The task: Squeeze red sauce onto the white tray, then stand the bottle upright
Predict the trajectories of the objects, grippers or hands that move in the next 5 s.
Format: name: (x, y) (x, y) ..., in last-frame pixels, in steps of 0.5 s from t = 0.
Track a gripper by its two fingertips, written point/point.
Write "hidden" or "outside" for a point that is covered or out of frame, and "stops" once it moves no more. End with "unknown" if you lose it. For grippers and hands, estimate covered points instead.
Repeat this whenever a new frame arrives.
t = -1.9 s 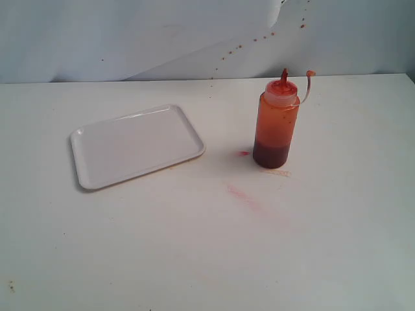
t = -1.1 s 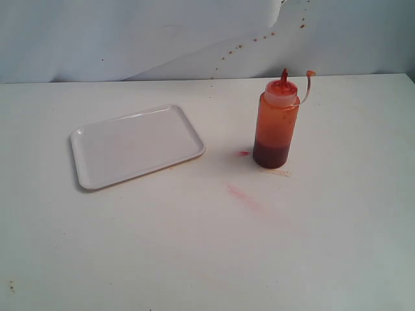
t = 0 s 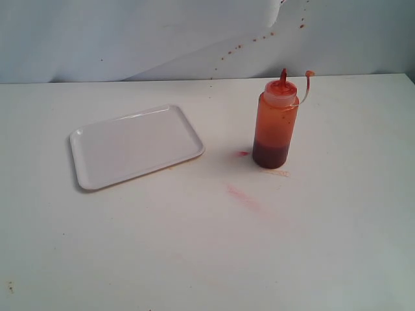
robot's left gripper: outside (93, 114)/(93, 114) (148, 102)/(148, 102) (184, 121)/(186, 124) (176, 104)/(199, 133) (214, 113)/(241, 137) (230, 128)/(257, 152) (262, 131)/(291, 160) (267, 130)/(296, 158) (267, 126)/(300, 148) (265, 126)/(298, 151)

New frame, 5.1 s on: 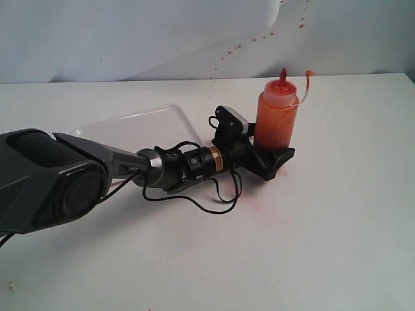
red sauce squeeze bottle: (276, 122) (278, 120) (262, 98) (234, 60) (206, 23) (94, 10) (24, 6) (44, 19) (49, 21) (65, 31) (80, 58)
robot's left gripper: (265, 128)/(296, 151) (269, 131)/(291, 148) (286, 138)/(303, 161) (265, 105)/(280, 127) (204, 46)/(224, 71) outside outside/(36, 35) (15, 36)/(50, 58) (23, 37)/(57, 59) (17, 32)/(41, 66) (39, 36)/(47, 72)

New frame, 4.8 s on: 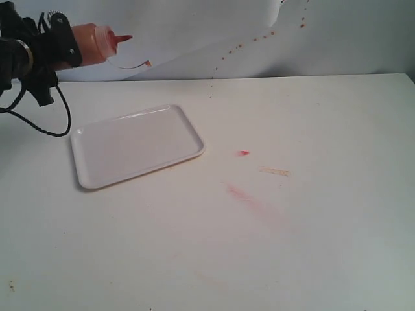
red sauce squeeze bottle: (80, 47) (80, 76) (90, 73) (91, 64) (92, 55) (110, 57) (116, 59) (123, 61) (127, 62) stops
robot's left gripper: (35, 34)/(50, 70) (50, 38)/(39, 71) (63, 33)/(44, 62) (79, 13)/(51, 35) (84, 5)/(54, 24) (115, 9)/(85, 27) (128, 12)/(97, 28) (128, 12)/(97, 28) (128, 12)/(97, 28) (127, 12)/(96, 28) (131, 13)/(100, 29)
robot's right gripper: outside (326, 90)/(326, 90) (290, 22)/(291, 22) (239, 25)/(264, 21) (172, 54)/(196, 41) (214, 40)/(234, 32) (194, 70)/(204, 62) (195, 58)/(205, 51) (194, 60)/(202, 58) (190, 53)/(198, 52) (199, 76)/(210, 66)

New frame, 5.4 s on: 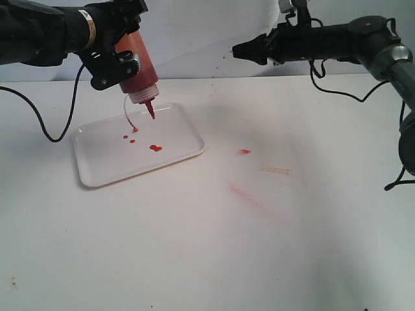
red sauce squeeze bottle: (135, 64) (136, 65) (136, 65) (136, 65) (134, 64) (131, 61) (129, 59) (127, 57) (121, 62) (116, 67) (113, 68)
robot's left gripper: (138, 15)/(108, 31) (140, 16)/(110, 32) (140, 16)/(110, 32) (140, 16)/(110, 32) (140, 16)/(110, 32) (135, 14)/(105, 30) (124, 11)/(94, 27) (130, 10)/(100, 27) (129, 10)/(99, 27) (113, 21)/(84, 38) (114, 21)/(85, 38)
robot's right gripper: (231, 53)/(243, 49) (187, 80)/(195, 70) (200, 69)/(210, 62) (176, 76)/(188, 66) (133, 102)/(152, 81) (117, 91)/(146, 65) (120, 95)/(149, 76) (128, 98)/(156, 82) (133, 99)/(160, 82) (131, 80)/(159, 64) (115, 86)/(144, 62)

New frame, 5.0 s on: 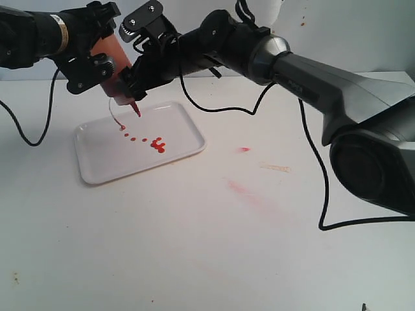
red sauce squeeze bottle: (113, 68) (114, 68) (115, 68) (115, 68) (115, 69) (116, 69) (118, 70) (118, 71) (112, 67) (106, 63) (105, 70)
robot's left gripper: (114, 21)/(85, 38) (114, 22)/(85, 39) (114, 22)/(85, 39) (114, 22)/(85, 39) (115, 23)/(86, 40) (116, 23)/(87, 40) (119, 24)/(91, 41) (120, 24)/(91, 41) (120, 24)/(91, 41) (106, 20)/(77, 37) (100, 19)/(72, 39)
robot's right gripper: (115, 86)/(144, 62) (97, 82)/(129, 57) (99, 81)/(125, 62) (99, 81)/(124, 62) (95, 91)/(126, 65) (93, 89)/(131, 59) (95, 89)/(131, 62) (97, 85)/(123, 66) (92, 87)/(128, 61) (102, 100)/(140, 76) (135, 115)/(135, 115)

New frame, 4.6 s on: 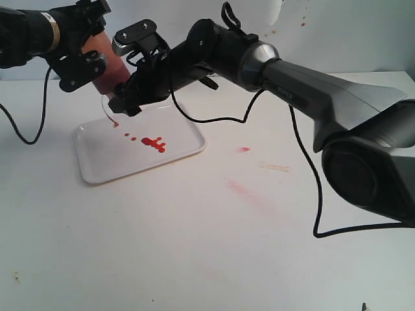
red sauce squeeze bottle: (106, 63) (104, 71) (103, 75) (104, 60) (99, 71) (89, 79) (67, 75) (71, 74) (88, 73) (113, 71) (137, 72)
robot's left gripper: (104, 19)/(75, 37) (99, 24)/(72, 45) (94, 32)/(67, 54) (85, 13)/(66, 44) (79, 23)/(72, 60) (53, 61)/(60, 98) (38, 83)/(71, 105) (52, 102)/(84, 114) (112, 93)/(134, 106) (134, 95)/(156, 105) (148, 97)/(166, 109)
robot's right gripper: (110, 106)/(140, 88) (141, 120)/(141, 120) (162, 117)/(162, 117) (213, 89)/(213, 89) (280, 62)/(280, 62) (291, 64)/(291, 64) (292, 63)/(292, 63) (276, 58)/(276, 58) (212, 67)/(213, 67) (169, 102)/(181, 81) (139, 96)/(154, 73)

